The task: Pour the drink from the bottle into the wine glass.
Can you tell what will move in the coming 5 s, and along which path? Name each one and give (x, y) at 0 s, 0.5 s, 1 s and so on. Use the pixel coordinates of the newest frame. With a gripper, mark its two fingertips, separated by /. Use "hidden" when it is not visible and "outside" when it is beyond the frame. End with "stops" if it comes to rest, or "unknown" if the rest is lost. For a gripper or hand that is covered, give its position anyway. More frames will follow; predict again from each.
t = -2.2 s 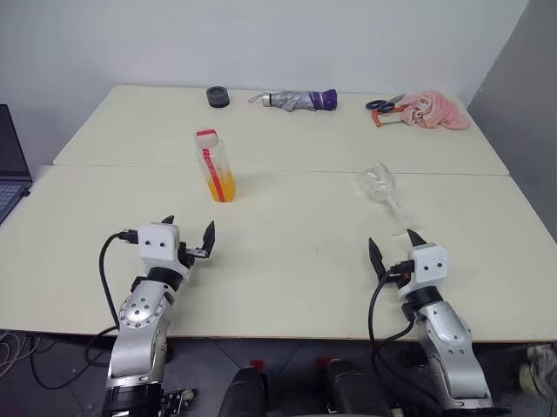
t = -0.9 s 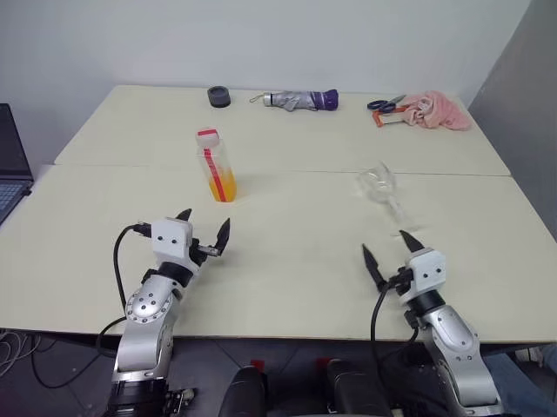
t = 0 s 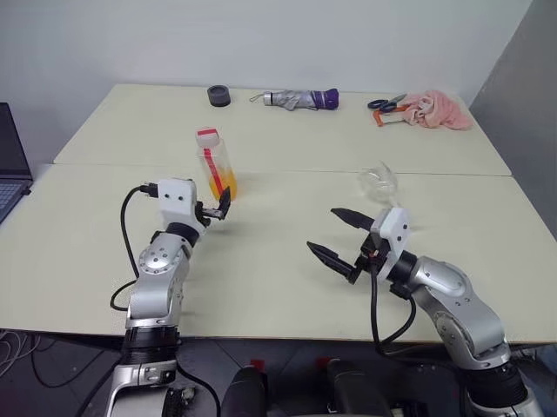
clear bottle of orange drink: (216, 169) (216, 169) (216, 169) (216, 169) (216, 169) (218, 168) (238, 175) (279, 198) (305, 218) (309, 221) (310, 221)
white bottle cap with red stripe: (207, 137) (207, 137) (207, 137) (207, 137) (207, 137) (210, 137) (231, 144) (275, 168) (307, 189) (313, 195) (314, 196)
left gripper: (190, 180)/(229, 186) (193, 167)/(232, 174) (194, 151)/(233, 157) (194, 141)/(233, 145) (198, 139)/(237, 144) (202, 141)/(236, 145) (224, 149)/(250, 155) (278, 172)/(297, 186) (317, 193)/(325, 215) (322, 197)/(328, 222) (323, 197)/(329, 223)
right gripper: (306, 242)/(331, 209) (299, 240)/(323, 207) (293, 240)/(318, 206) (289, 232)/(313, 198) (289, 231)/(313, 197) (289, 231)/(313, 197) (301, 230)/(325, 196) (315, 224)/(340, 188) (302, 213)/(328, 176) (295, 203)/(316, 175) (296, 202)/(313, 180)

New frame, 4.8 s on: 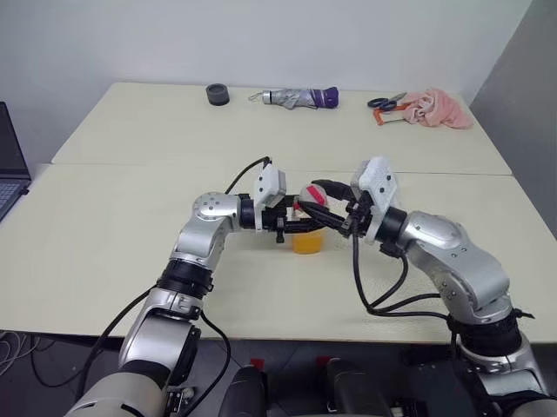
clear bottle of orange drink: (310, 222) (311, 221) (311, 220) (313, 220) (313, 217) stops
white bottle cap with red stripe: (313, 196) (315, 195) (316, 194) (318, 193) (318, 190) stops
left gripper: (322, 198)/(328, 223) (324, 197)/(331, 223) (326, 195)/(333, 222) (328, 195)/(335, 221) (328, 192)/(335, 219) (328, 190)/(335, 216) (330, 188)/(337, 214) (331, 188)/(337, 214) (330, 191)/(337, 217) stops
right gripper: (298, 202)/(312, 182) (294, 203)/(315, 178) (290, 204)/(318, 174) (291, 203)/(322, 171) (295, 200)/(327, 170) (299, 197)/(332, 168) (296, 190)/(326, 169) (300, 179)/(323, 167) (305, 197)/(323, 173) (313, 220)/(330, 180) (305, 208)/(332, 172)

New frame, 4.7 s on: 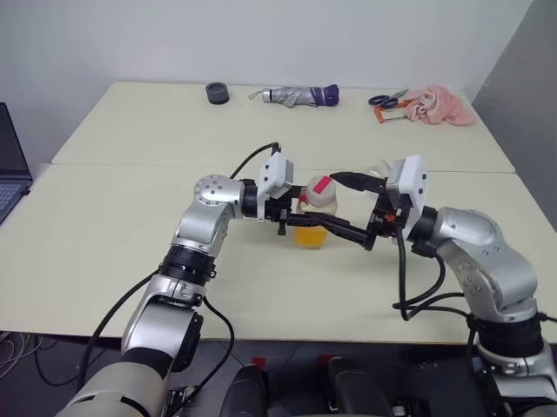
right gripper: (304, 213)/(329, 175) (307, 205)/(334, 170) (309, 196)/(339, 164) (309, 195)/(339, 162) (306, 194)/(336, 160) (303, 193)/(332, 158) (308, 193)/(338, 160) (311, 197)/(341, 163) (313, 198)/(343, 164) (316, 198)/(345, 164) (319, 200)/(348, 166)

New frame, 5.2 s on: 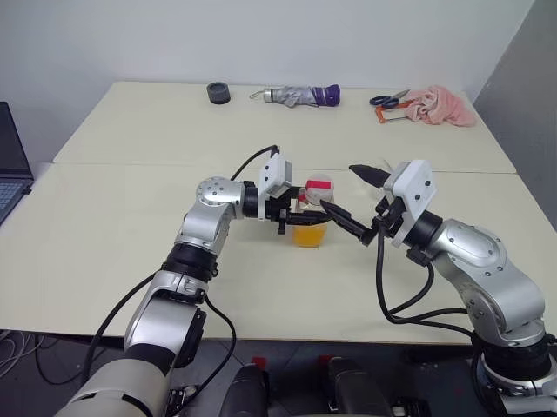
white bottle cap with red stripe: (319, 189) (319, 190) (320, 190) (320, 189) (321, 189) (320, 189) (320, 189) (320, 189) (320, 189) (319, 184) (325, 167)
right gripper: (319, 200)/(349, 167) (323, 213)/(350, 178) (322, 218)/(348, 183) (314, 211)/(339, 174) (314, 196)/(338, 162) (313, 195)/(338, 160) (310, 198)/(334, 163) (306, 201)/(331, 166) (309, 197)/(326, 172) (308, 192)/(324, 170) (335, 191)/(351, 175)

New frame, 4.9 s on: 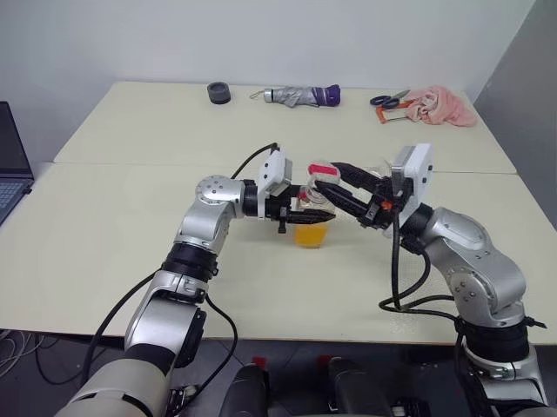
clear bottle of orange drink: (314, 213) (312, 210) (306, 205) (264, 170) (210, 165) (172, 171) (169, 174) (168, 174) (168, 174) (162, 176) (160, 176)
white bottle cap with red stripe: (324, 174) (332, 138) hidden (244, 196) (251, 195) (255, 194) (254, 195) (254, 195) (254, 195) (250, 195) (249, 195)
left gripper: (329, 189)/(336, 215) (327, 188)/(334, 212) (321, 181)/(329, 203) (262, 146)/(284, 159) (199, 141)/(226, 148) (157, 147)/(184, 151) (151, 159)/(189, 163) (152, 180)/(193, 185) (159, 211)/(197, 219) (239, 212)/(262, 242) (281, 225)/(289, 267)
right gripper: (314, 182)/(331, 162) (419, 230)/(433, 224) (411, 246)/(423, 240) (354, 256)/(374, 228) (286, 243)/(308, 208) (243, 228)/(265, 192) (243, 227)/(265, 191) (250, 231)/(272, 196) (268, 232)/(290, 199) (348, 186)/(372, 168) (372, 200)/(390, 179)

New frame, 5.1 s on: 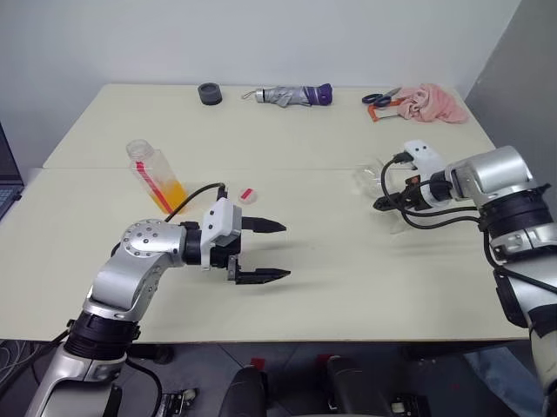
clear wine glass: (386, 195) (380, 195) (375, 193) (337, 153) (317, 150) (320, 171) (324, 187) (316, 193) (294, 177) (290, 182) (290, 183)
left gripper: (286, 228)/(292, 273) (292, 235)/(297, 279) (296, 239)/(300, 283) (273, 222)/(285, 260) (249, 203)/(267, 234) (236, 197)/(256, 225) (229, 199)/(251, 228) (223, 199)/(246, 227) (212, 186)/(239, 213) (212, 179)/(239, 207) (215, 177)/(242, 205)
right gripper: (373, 206)/(389, 183) (380, 211)/(390, 197) (381, 211)/(387, 203) (337, 178)/(344, 174) (312, 175)/(320, 172) (311, 193)/(322, 192) (312, 209)/(324, 208) (303, 213)/(315, 211) (282, 197)/(296, 195) (273, 202)/(294, 196) (273, 212)/(298, 197)

